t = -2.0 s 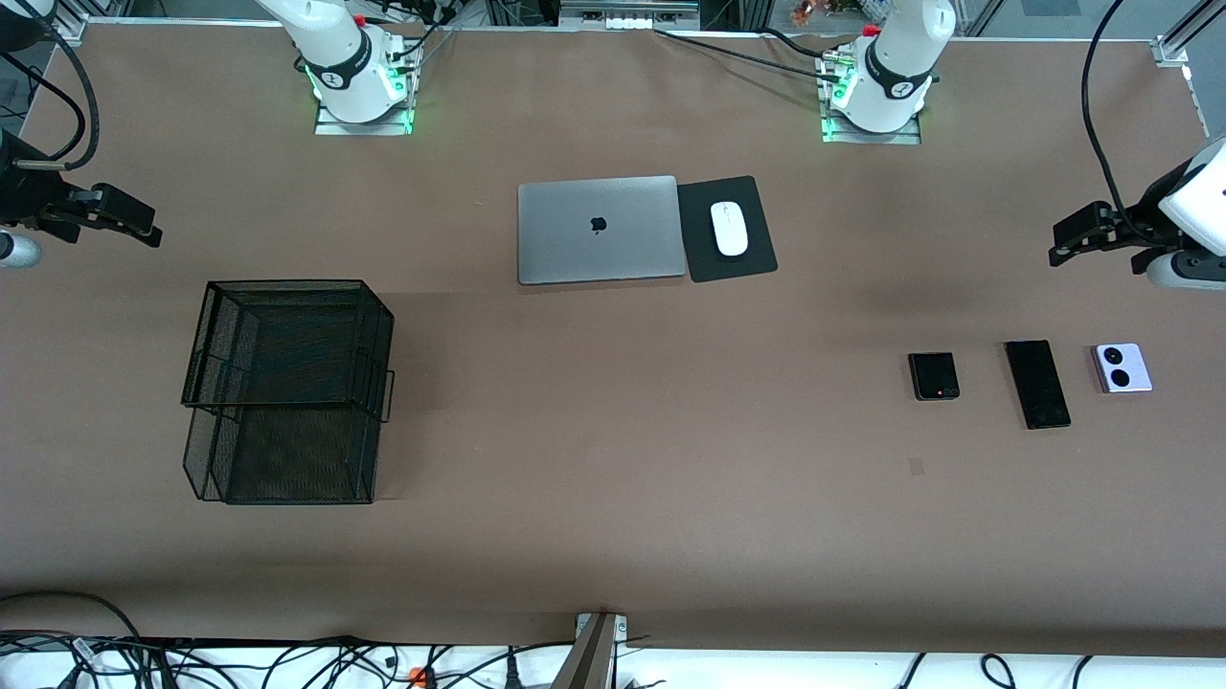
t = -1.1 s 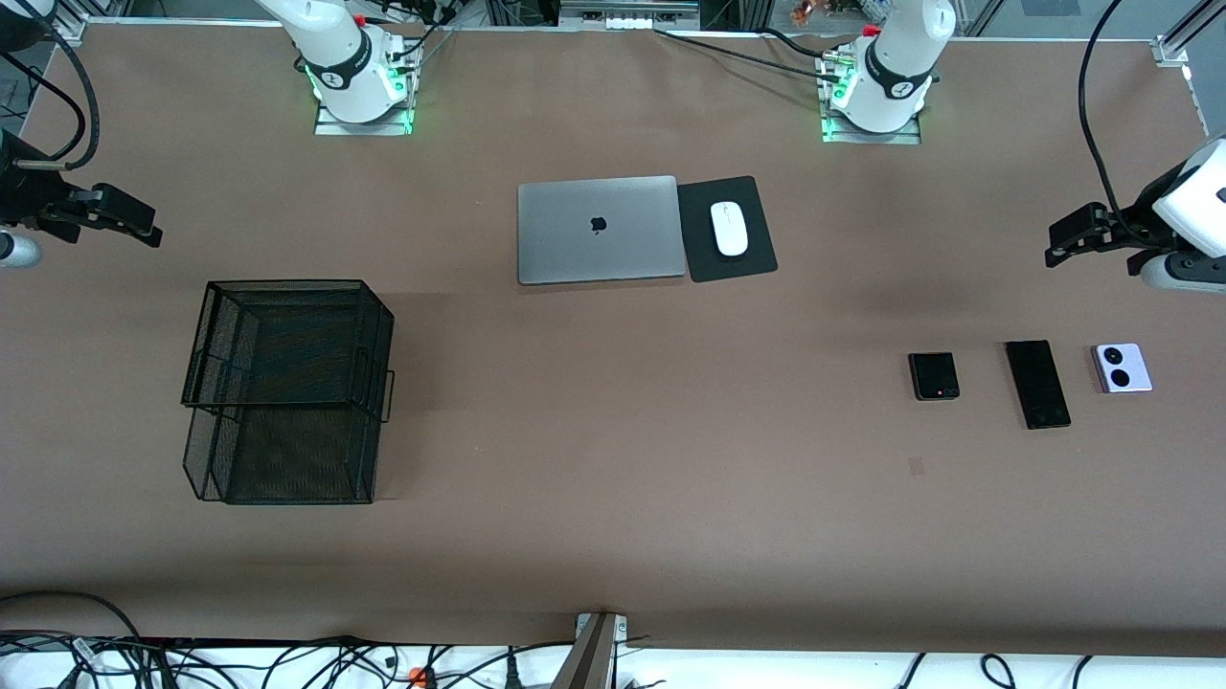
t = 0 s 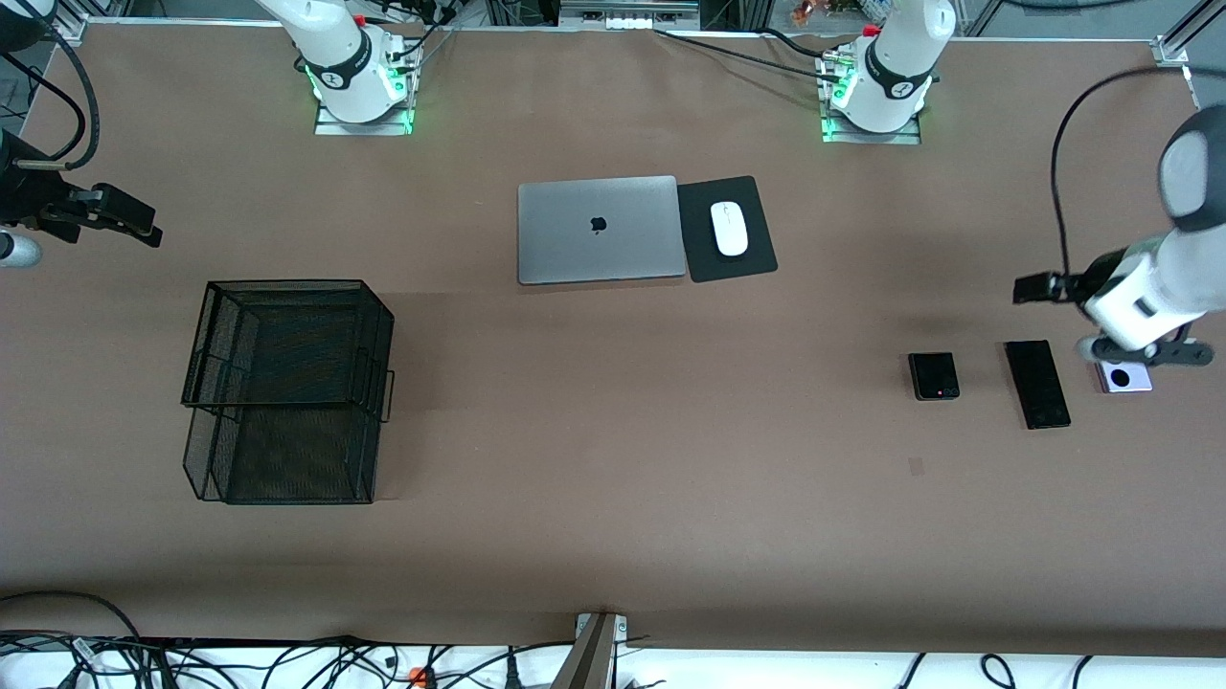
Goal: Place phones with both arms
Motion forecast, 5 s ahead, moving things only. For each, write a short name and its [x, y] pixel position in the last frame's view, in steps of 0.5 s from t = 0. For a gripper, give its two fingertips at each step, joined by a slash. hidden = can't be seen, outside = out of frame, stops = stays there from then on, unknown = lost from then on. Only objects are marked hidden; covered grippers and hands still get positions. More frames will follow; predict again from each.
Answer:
small square black phone: [933, 375] [933, 375] [933, 375] [933, 375] [933, 375] [933, 374] [933, 369] hidden hidden hidden [619, 377]
robot's left gripper: [1016, 299]/[1081, 303] [957, 358]/[1013, 361] [922, 372]/[973, 373] [906, 375]/[955, 377] [911, 376]/[960, 376] [912, 377]/[953, 377] [898, 359]/[943, 364] [717, 341]/[762, 352] [601, 364]/[642, 368] [597, 376]/[644, 381] [671, 367]/[728, 368]

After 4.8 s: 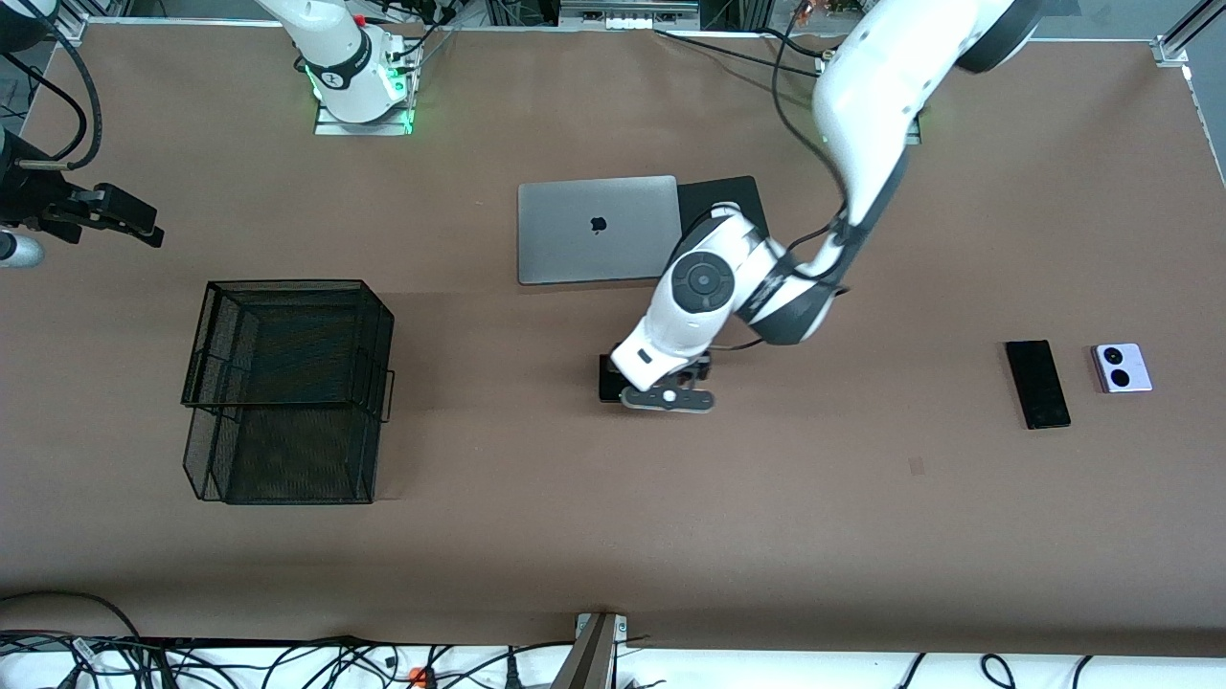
small square black phone: [619, 377] [619, 377] [619, 377] [619, 377] [619, 377] [619, 377] [619, 377] [617, 378] [614, 380] [583, 356] [472, 336]
long black smartphone: [1036, 383] hidden hidden [1036, 383] [1036, 383] [1036, 383] [1036, 383] [1038, 383] [1038, 381] [1036, 380] [967, 375]
robot's left gripper: [625, 373]/[677, 377] [808, 366]/[867, 354] [934, 369]/[997, 360] [1020, 404]/[1079, 402] [1028, 403]/[1080, 401] [1012, 394]/[1062, 392] [1013, 392]/[1063, 390] [1018, 391]/[1058, 389] [1015, 388]/[1056, 386] [1021, 383]/[1067, 385] [949, 378]/[996, 390]
robot's right gripper: [81, 237]/[157, 241] [201, 259]/[275, 260] [436, 275]/[502, 281] [575, 278]/[635, 286] [595, 316]/[650, 323] [592, 352]/[642, 357] [590, 366]/[639, 371] [593, 369]/[638, 373] [596, 374]/[637, 377] [568, 346]/[615, 353] [454, 310]/[508, 316]

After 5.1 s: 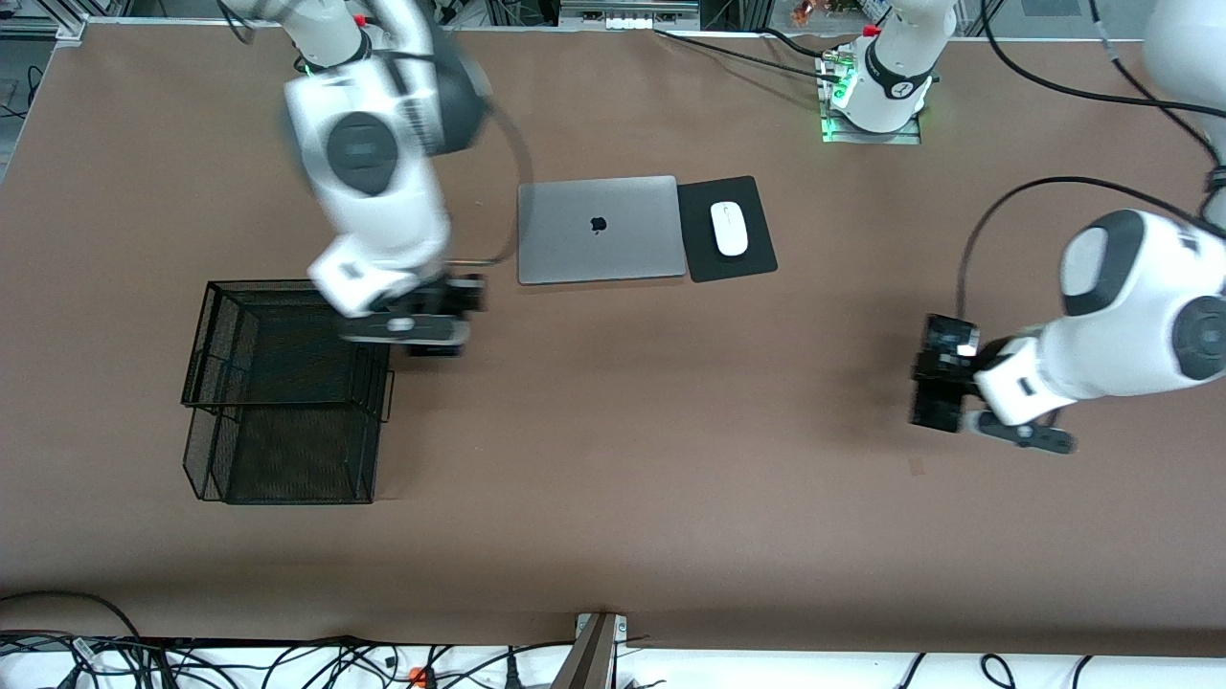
small square black phone: [437, 333] [237, 324] [242, 347] [247, 352] [247, 352] hidden hidden hidden [247, 352] stops
long black smartphone: [943, 373] [777, 351] [684, 352] [643, 358] stops
robot's left gripper: [914, 372]/[959, 385] [750, 354]/[796, 360] [657, 355]/[701, 358] [620, 358]/[661, 361] [616, 358]/[656, 361] [612, 360]/[661, 363] [629, 365]/[681, 366] [781, 369]/[841, 357] [981, 376]/[1044, 364] [1124, 370]/[1184, 357] [1142, 371]/[1199, 367]
robot's right gripper: [401, 313]/[456, 316] [205, 304]/[259, 299] [220, 332]/[268, 328] [217, 342]/[265, 339] [194, 336]/[252, 333] [166, 317]/[231, 321] [193, 321]/[258, 323] [316, 347]/[377, 351] [506, 351]/[561, 361] [615, 325]/[666, 337] [614, 344]/[663, 353]

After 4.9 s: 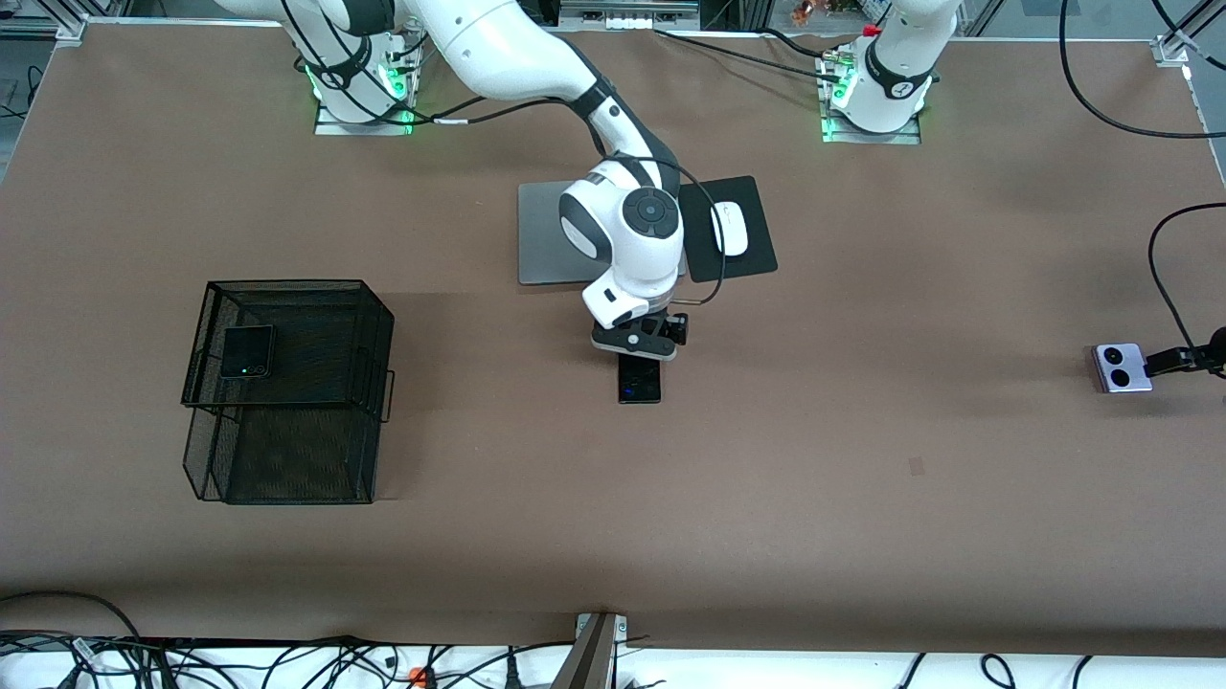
long black smartphone: [638, 360] [638, 360] [637, 360] [633, 361] [603, 351] [523, 334] [376, 324] [303, 327] [314, 331] stops
lilac flip phone: [1121, 367] [1121, 367] [1123, 367] [1126, 369] [1150, 372] [1157, 379] [1059, 393] [919, 389] [770, 367] hidden hidden
robot's left gripper: [1149, 371]/[1207, 367] [1114, 376]/[1167, 373] [1101, 373]/[1151, 371] [1104, 372]/[1147, 372] [1120, 381]/[1167, 383] [1136, 376]/[1190, 386] [1031, 385]/[1081, 408] [898, 380]/[946, 403] [754, 360]/[803, 373] [648, 365]/[695, 368] [603, 363]/[645, 364]
robot's right gripper: [613, 340]/[663, 350] [613, 350]/[662, 358] [614, 355]/[658, 361] [615, 358]/[655, 363] [597, 343]/[641, 351] [492, 326]/[545, 330] [309, 318]/[363, 316] [269, 324]/[318, 319] [285, 326]/[332, 323] [282, 331]/[338, 329] [248, 326]/[309, 323]

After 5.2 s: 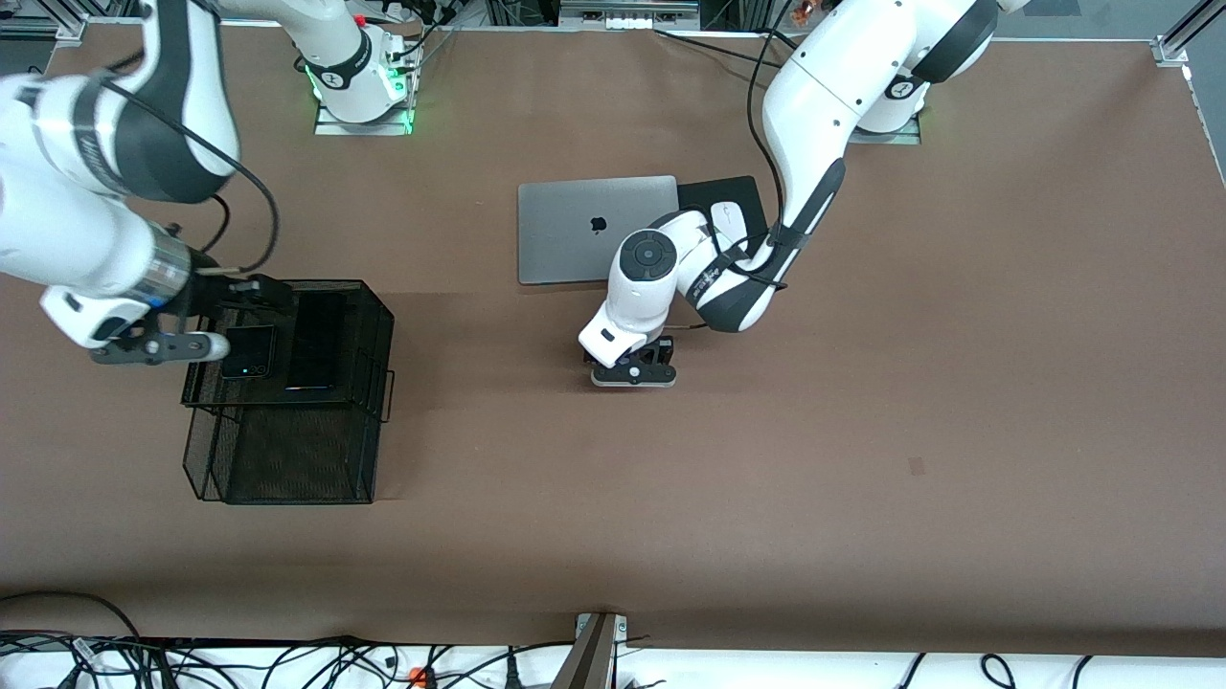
lilac flip phone: hidden hidden [623, 364] [623, 364] [623, 364] [623, 364] [623, 364] [623, 364] [623, 364] [622, 363] [605, 342]
robot's left gripper: [601, 365]/[643, 366] [597, 364]/[642, 366] [612, 373]/[666, 374] [713, 368]/[776, 373] [848, 332]/[920, 337] [980, 284]/[1061, 286] [1053, 249]/[1132, 246] [1049, 240]/[1127, 239] [1054, 241]/[1134, 240] [1055, 240]/[1135, 239] [1045, 239]/[1126, 240]
robot's right gripper: [222, 313]/[287, 310] [180, 304]/[246, 309] [191, 304]/[257, 312] [271, 314]/[335, 325] [488, 320]/[541, 341] [601, 303]/[653, 320] [596, 334]/[647, 342] [593, 365]/[642, 371] [596, 367]/[643, 372] [599, 368]/[641, 373] [585, 336]/[633, 344]

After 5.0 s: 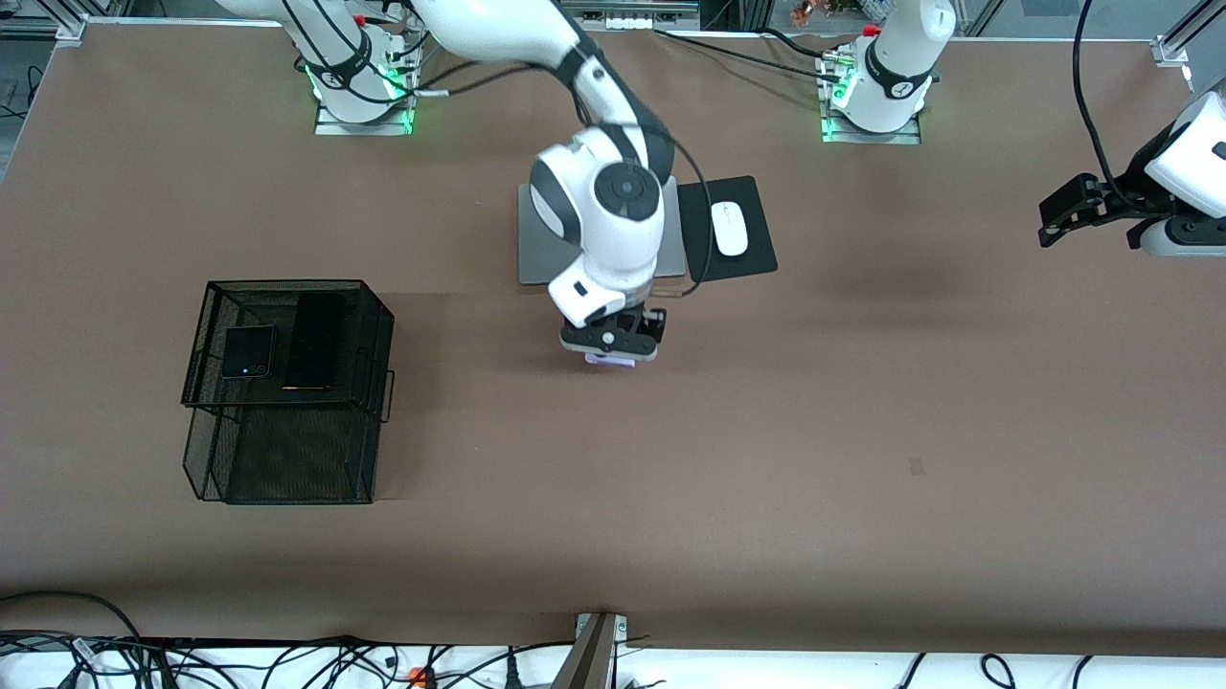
lilac flip phone: [613, 341] [478, 368] [344, 396] [232, 422] [258, 440] [284, 459] stops
robot's left gripper: [1045, 239]/[1126, 240] [1044, 239]/[1125, 240] [1040, 239]/[1121, 240] [1025, 237]/[1107, 240] [1018, 234]/[1101, 239] stops
robot's right gripper: [586, 339]/[634, 347] [475, 324]/[532, 328] [261, 382]/[322, 379] [206, 433]/[260, 431] [253, 460]/[302, 459] [253, 468]/[308, 469] [226, 436]/[284, 436] [182, 381]/[249, 380] [143, 314]/[217, 313] [77, 262]/[154, 263] [78, 231]/[156, 233]

